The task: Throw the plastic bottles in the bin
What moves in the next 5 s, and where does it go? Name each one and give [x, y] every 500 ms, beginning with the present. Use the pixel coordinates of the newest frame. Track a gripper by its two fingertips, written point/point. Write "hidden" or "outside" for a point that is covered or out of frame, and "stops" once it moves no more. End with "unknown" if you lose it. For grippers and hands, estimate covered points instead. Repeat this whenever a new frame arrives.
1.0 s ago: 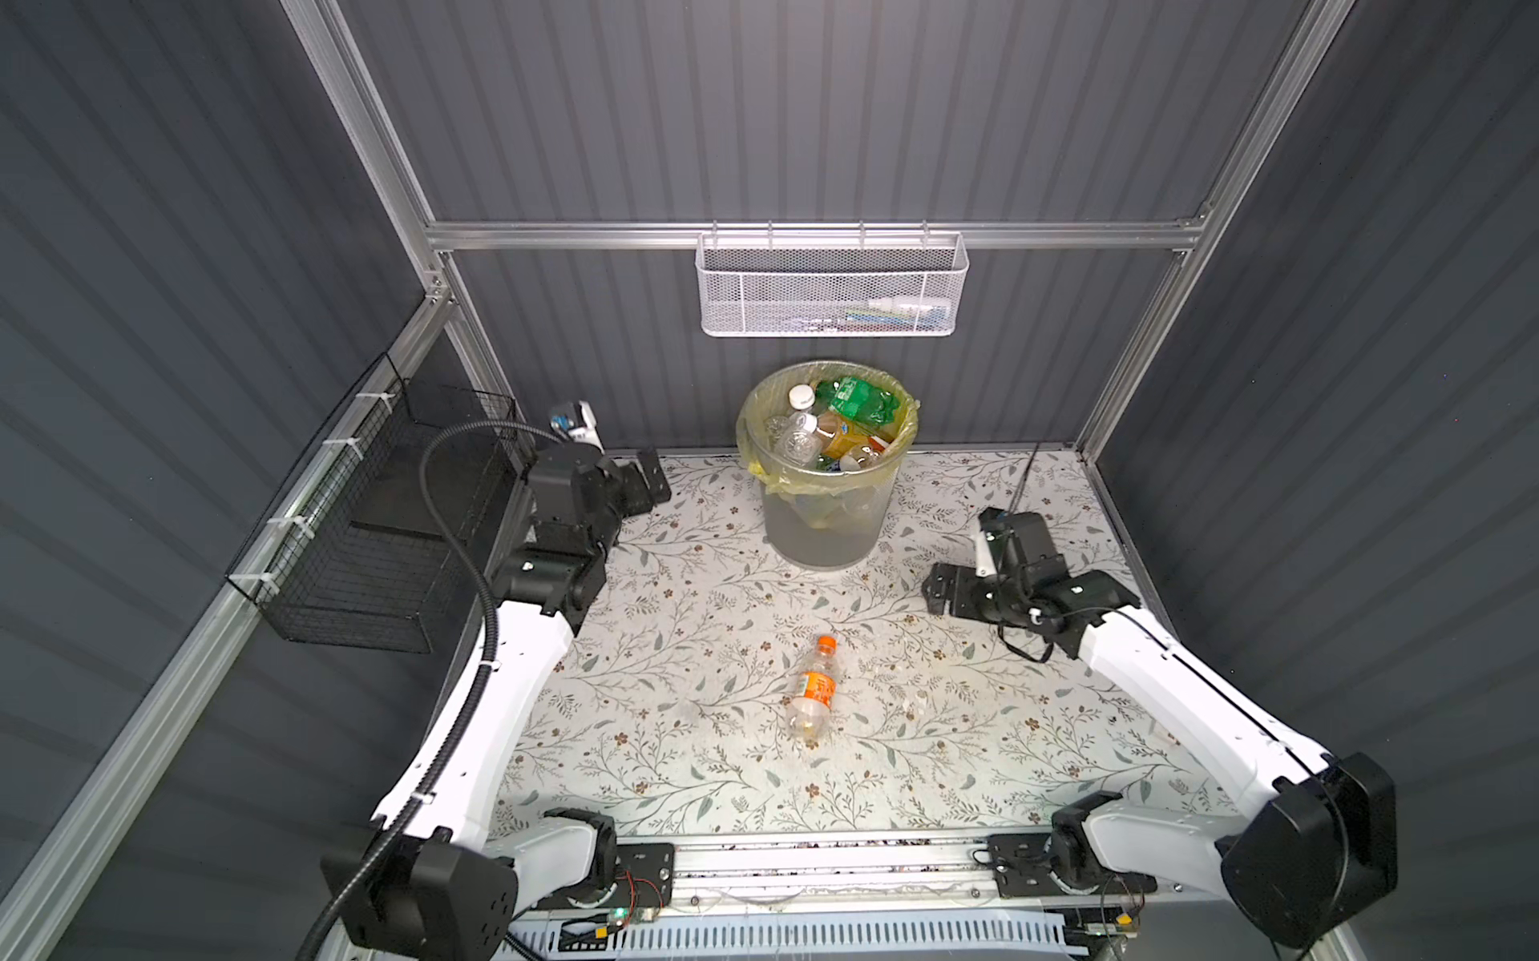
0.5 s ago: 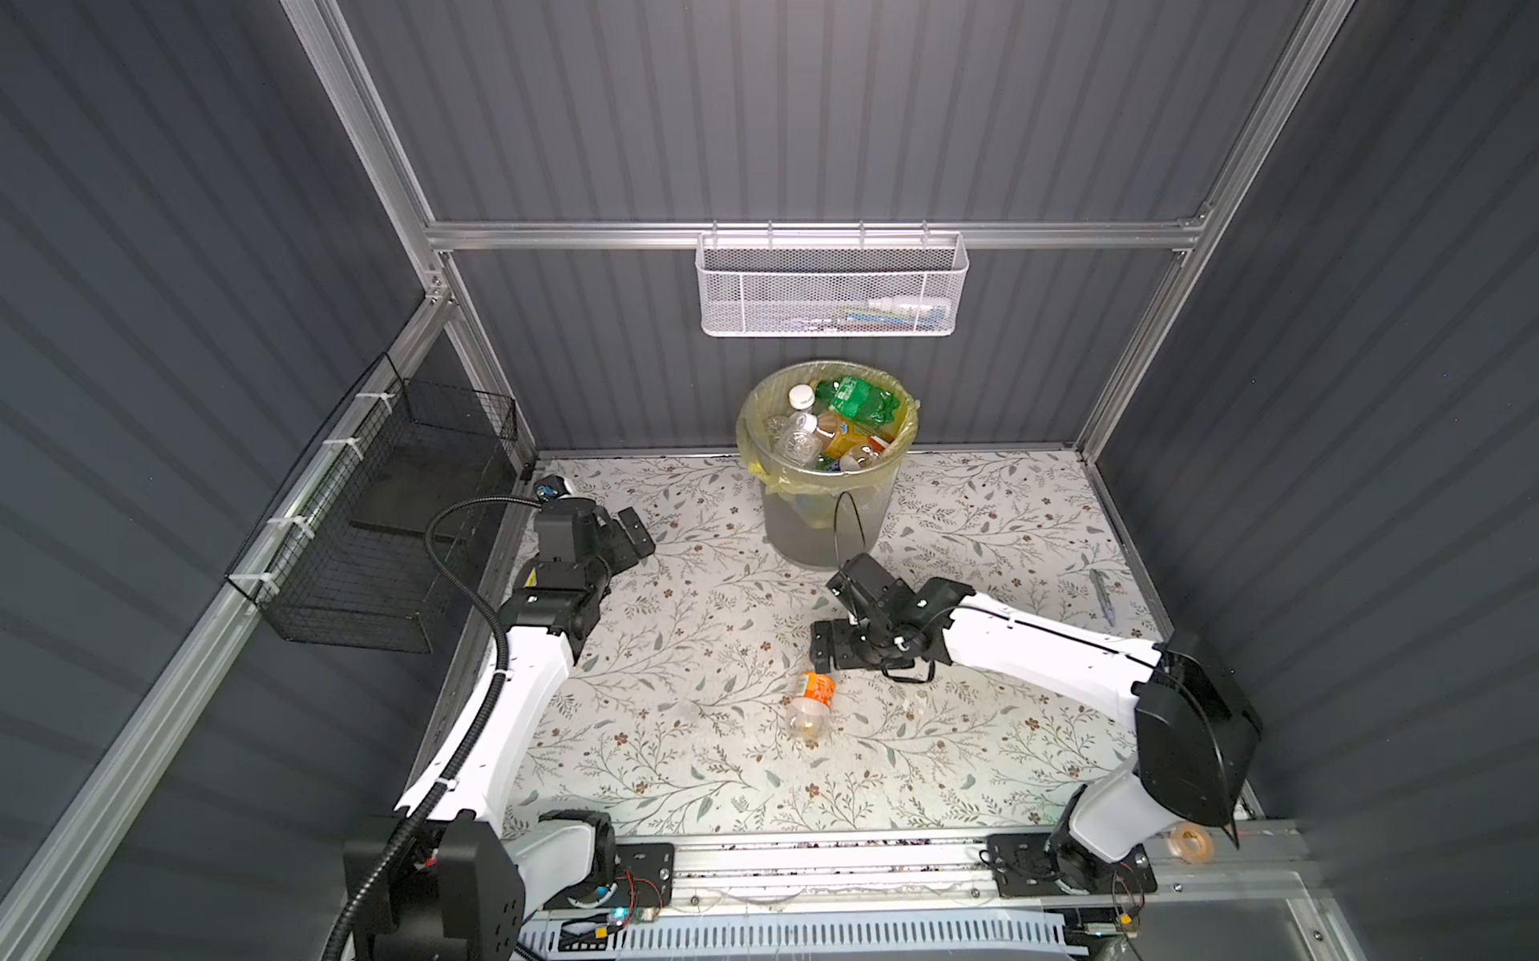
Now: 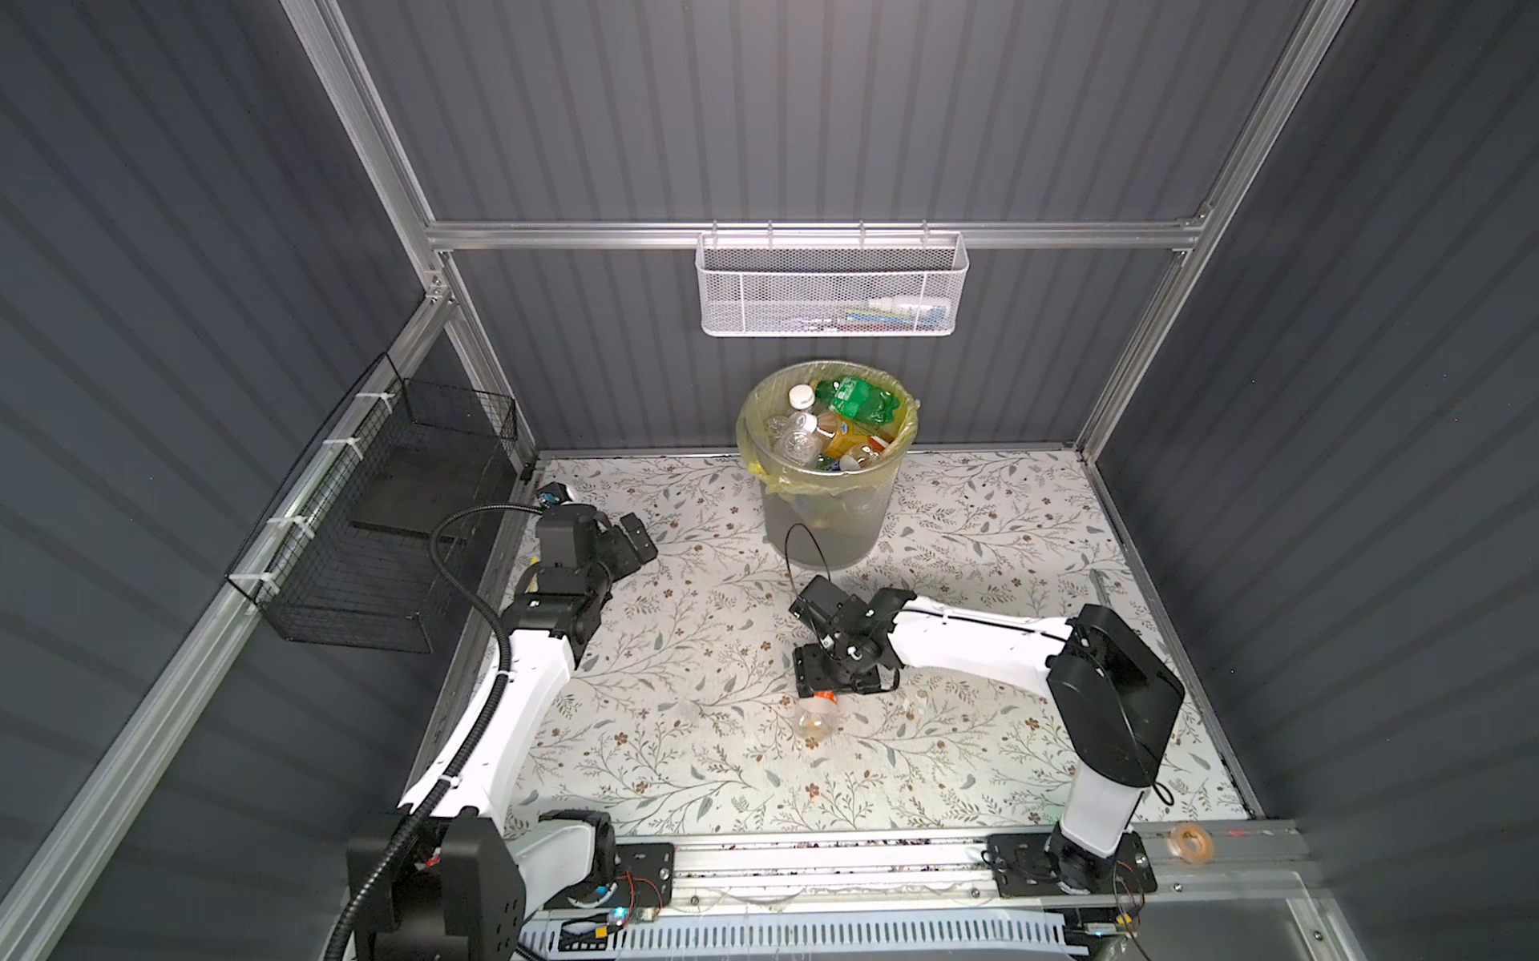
clear bottle with orange label and cap: [818, 690] [871, 609] [903, 531] [851, 462] [798, 392] stops
robot's left gripper: [584, 553]/[639, 524] [593, 553]/[648, 525] [609, 543]/[663, 522] [621, 532]/[673, 516] [621, 530]/[673, 515] [628, 530]/[679, 515] [672, 488]/[725, 483] [598, 570]/[658, 559] [584, 605]/[641, 596] [589, 592]/[646, 584] [590, 592]/[647, 584]
robot's right gripper: [797, 683]/[839, 680] [824, 656]/[853, 657] [925, 529]/[962, 527] [1022, 415]/[1077, 408] [836, 392]/[894, 374] [940, 425]/[1001, 425] [956, 495]/[1012, 503] [1039, 577]/[1099, 602] [1024, 574]/[1083, 589] [1019, 558]/[1078, 570] [1018, 559]/[1077, 570]

